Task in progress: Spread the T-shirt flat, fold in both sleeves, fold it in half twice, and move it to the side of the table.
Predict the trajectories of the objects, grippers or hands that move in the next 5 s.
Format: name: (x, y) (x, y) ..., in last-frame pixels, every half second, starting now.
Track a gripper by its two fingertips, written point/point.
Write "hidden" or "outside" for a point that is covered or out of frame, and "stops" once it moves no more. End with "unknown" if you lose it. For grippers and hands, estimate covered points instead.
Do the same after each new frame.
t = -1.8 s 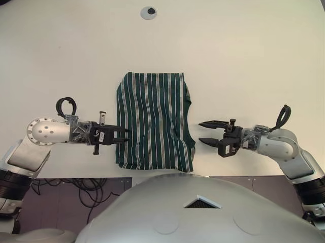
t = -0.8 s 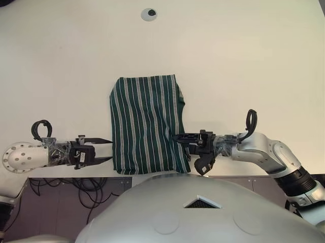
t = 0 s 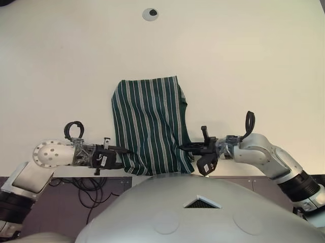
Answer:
green striped T-shirt: (151, 127) (166, 121) (167, 106) (169, 90) (175, 80) (185, 72) (228, 78) (281, 89) stops
left gripper: (134, 152)/(131, 166) (135, 128)/(135, 132) (130, 89)/(130, 94) (126, 50)/(125, 55) (116, 33)/(116, 38) (103, 31)/(103, 35) (96, 33)/(96, 36) (98, 43)/(99, 47) (109, 58)/(110, 61) (119, 55)/(119, 58) (135, 50)/(136, 53)
right gripper: (179, 147)/(182, 149) (192, 145)/(192, 149) (201, 118)/(202, 122) (211, 91)/(212, 94) (202, 74)/(203, 78) (180, 63)/(182, 69) (218, 53)/(219, 59) (275, 45)/(273, 50) (267, 49)/(265, 53) (278, 63)/(275, 66) (291, 82)/(289, 85)

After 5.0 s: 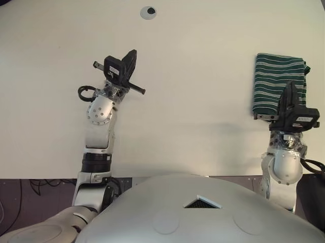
green striped T-shirt: (281, 89) (281, 89) (281, 89) (281, 89) (281, 89) (283, 89) (286, 89) (286, 89) stops
left gripper: (135, 50)/(136, 53) (126, 52)/(127, 56) (120, 54)/(120, 58) (118, 56)/(119, 60) (118, 57)/(119, 60) (116, 59)/(117, 62) (114, 59)/(115, 63) (114, 59)/(115, 63) (103, 70)/(104, 74) (75, 98)/(76, 101) (65, 84)/(67, 87)
right gripper: (291, 82)/(289, 85) (283, 71)/(281, 74) (272, 67)/(271, 70) (269, 66)/(267, 70) (266, 67)/(265, 71) (263, 67)/(262, 70) (260, 67)/(259, 70) (258, 67)/(257, 71) (243, 62)/(242, 66) (204, 48)/(204, 51) (194, 46)/(194, 49)

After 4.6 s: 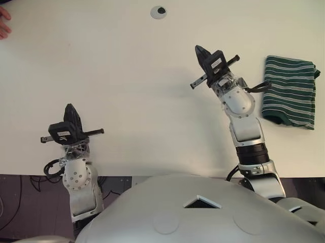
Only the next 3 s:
left gripper: (70, 104)/(71, 107) (64, 79)/(66, 82) (67, 81)/(68, 85) (70, 84)/(71, 87) (74, 82)/(75, 85) (79, 75)/(80, 78) (82, 71)/(83, 75)
right gripper: (197, 45)/(196, 49) (194, 46)/(193, 49) (195, 46)/(195, 49) (196, 46)/(196, 50) (199, 47)/(199, 50) (205, 49)/(204, 52) (208, 50)/(208, 53)

